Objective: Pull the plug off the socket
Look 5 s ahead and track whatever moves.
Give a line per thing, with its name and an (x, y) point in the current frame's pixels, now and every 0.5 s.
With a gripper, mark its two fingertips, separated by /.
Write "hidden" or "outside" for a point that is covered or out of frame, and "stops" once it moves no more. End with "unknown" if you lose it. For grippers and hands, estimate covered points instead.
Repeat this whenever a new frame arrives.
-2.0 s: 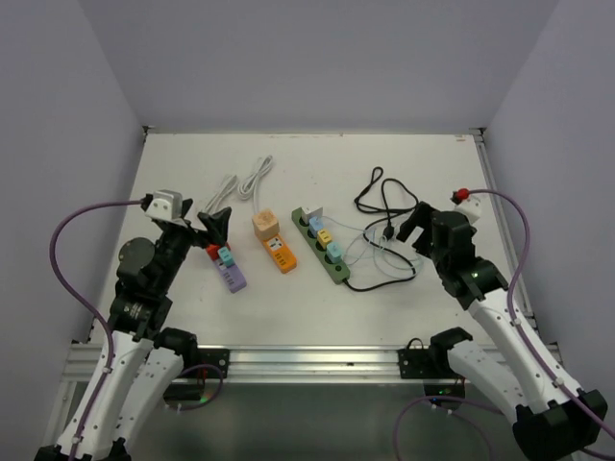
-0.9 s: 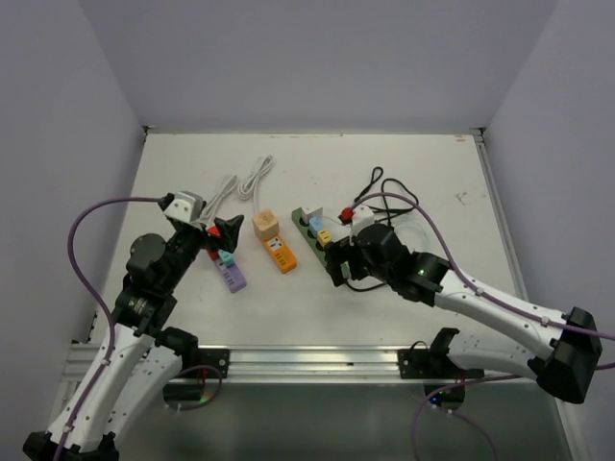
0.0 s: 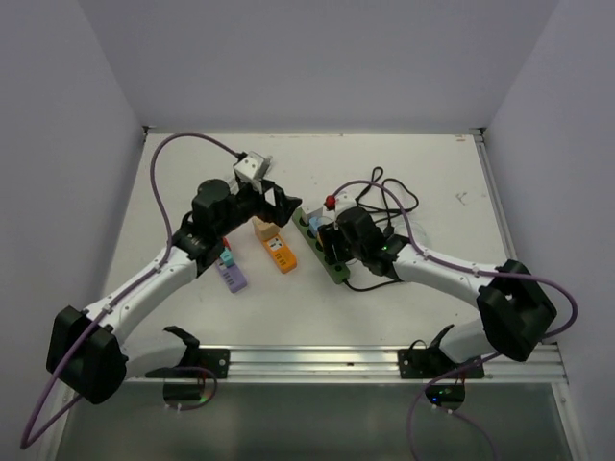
green power strip: (320, 246) (320, 246) (320, 246) (320, 247) (320, 250) (321, 253) (321, 254) (326, 257) (327, 257) (335, 262) (336, 263)
teal plug with cable: hidden hidden hidden hidden (334, 256) hidden hidden (339, 266) hidden (347, 270) hidden
yellow plug: (325, 237) (325, 237) (325, 239) (328, 242) (329, 244) (328, 247) hidden (333, 252) hidden (340, 256) hidden
blue plug with cable: (316, 225) (316, 225) (316, 225) (319, 226) (320, 228) (321, 230) (320, 230) (325, 235) (324, 235) (332, 239) hidden
white plug: (311, 213) (311, 213) hidden hidden hidden (314, 221) (314, 221) (321, 224) hidden (328, 227) hidden
robot's left gripper: (275, 184)/(300, 200) (295, 196)/(320, 212) (295, 207)/(320, 221) (307, 216)/(329, 229) (307, 224)/(327, 233) (308, 229)/(327, 236) (310, 230)/(329, 236) (315, 235)/(332, 241) (315, 236)/(332, 242) (322, 240)/(338, 247) (324, 241)/(339, 247)
robot's right gripper: (324, 250)/(343, 241) (328, 249)/(336, 245) (328, 250)/(337, 246) (329, 250)/(338, 246) (331, 252)/(339, 249) (329, 257)/(338, 253) (329, 257)/(338, 252) (336, 261)/(345, 257) (334, 263)/(343, 258) (344, 268)/(352, 264) (343, 269)/(352, 264)

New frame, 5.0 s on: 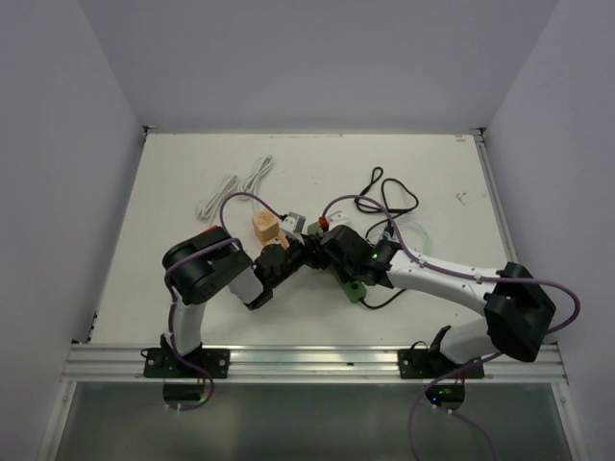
teal plug with cable: hidden (355, 262) (369, 239) (399, 223) (425, 211) (427, 209) (429, 207) hidden hidden (431, 209) (431, 209)
robot's left gripper: (324, 241)/(339, 247) (324, 242)/(338, 248) (323, 241)/(339, 247) (316, 240)/(335, 248) (306, 233)/(329, 245) (297, 231)/(321, 247) (290, 231)/(315, 247) (290, 234)/(314, 250) (300, 225)/(322, 237) (306, 221)/(329, 234) (307, 224)/(329, 236)
robot's right gripper: (343, 269)/(352, 264) (349, 256)/(358, 254) (363, 235)/(372, 233) (426, 201)/(434, 205) (429, 207)/(436, 214) (426, 201)/(439, 217) (430, 195)/(450, 215) (411, 206)/(424, 210) (354, 250)/(361, 247) (339, 261)/(356, 252) (334, 258)/(347, 251)

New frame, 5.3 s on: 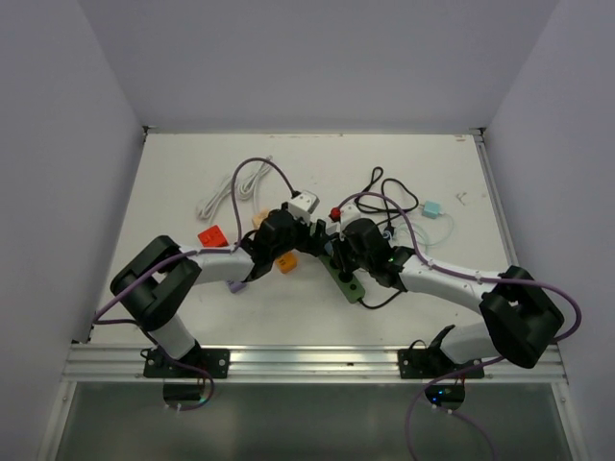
robot's left gripper: (306, 225)/(328, 237) (304, 230)/(325, 241) (307, 230)/(328, 241) (314, 230)/(333, 239) (315, 232)/(334, 241) (315, 232)/(333, 241) (315, 232)/(333, 241) (314, 232)/(333, 241) (311, 233)/(330, 242) (298, 246)/(316, 257) (295, 247)/(312, 261)
robot's right gripper: (335, 256)/(342, 252) (334, 257)/(342, 253) (332, 259)/(340, 254) (336, 258)/(345, 255) (336, 260)/(345, 257) (336, 260)/(345, 258) (335, 260)/(344, 258) (332, 253)/(342, 251) (362, 230)/(371, 229) (432, 224)/(442, 229) (446, 233)/(453, 240)

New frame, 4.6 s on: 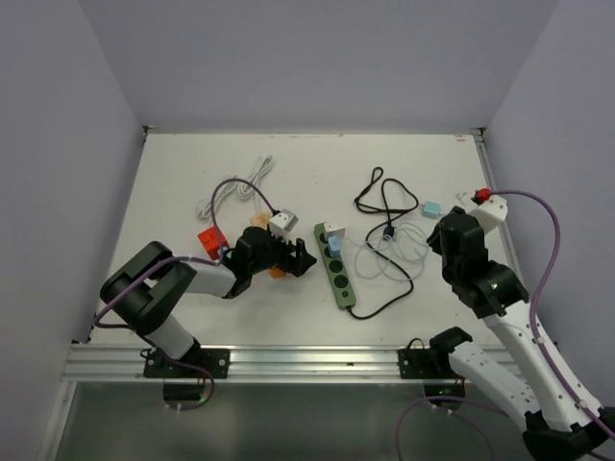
robot's left gripper: (297, 248)/(315, 259) (294, 247)/(312, 261) (292, 245)/(310, 260) (289, 243)/(308, 257) (289, 242)/(308, 257) (299, 250)/(317, 267) (307, 261)/(322, 278) (325, 269)/(338, 291) (336, 271)/(349, 294) (337, 270)/(350, 292) (337, 270)/(352, 289)
robot's right gripper: (438, 225)/(448, 230) (449, 235)/(456, 242) (450, 245)/(455, 253) (442, 249)/(454, 266) (445, 245)/(459, 264) (389, 220)/(399, 222) (339, 251)/(355, 247) (328, 251)/(344, 245) (328, 249)/(340, 245) stops

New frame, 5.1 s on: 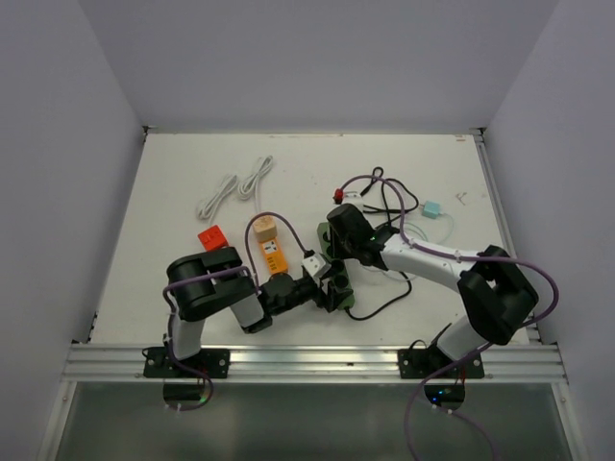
robot's left gripper: (338, 270)/(352, 289) (339, 271)/(354, 287) (339, 268)/(355, 283) (339, 271)/(354, 285) (339, 270)/(355, 284) (340, 270)/(355, 284) (341, 270)/(356, 283) (343, 270)/(358, 282) (350, 268)/(364, 279) (348, 264)/(362, 275) (342, 261)/(358, 272)

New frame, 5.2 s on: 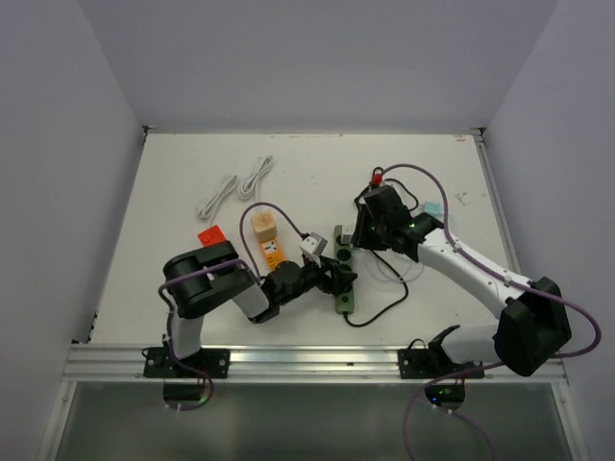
blue plug with cable: hidden (392, 213) (420, 172) (418, 180) (416, 187) (417, 188) hidden (417, 188) stops
robot's left gripper: (338, 261)/(356, 273) (327, 255)/(347, 272) (318, 227)/(341, 246) (309, 239)/(331, 258) (306, 248)/(327, 266) (308, 254)/(329, 270) (324, 270)/(340, 288) (341, 266)/(354, 286) (345, 264)/(359, 284) (345, 257)/(359, 275) (344, 260)/(357, 276)
robot's right gripper: (352, 241)/(362, 242) (390, 211)/(399, 215) (422, 169)/(427, 175) (417, 178)/(422, 185) (412, 176)/(424, 191) (418, 167)/(435, 183) (352, 203)/(381, 204) (346, 232)/(376, 229) (343, 236)/(365, 234) stops

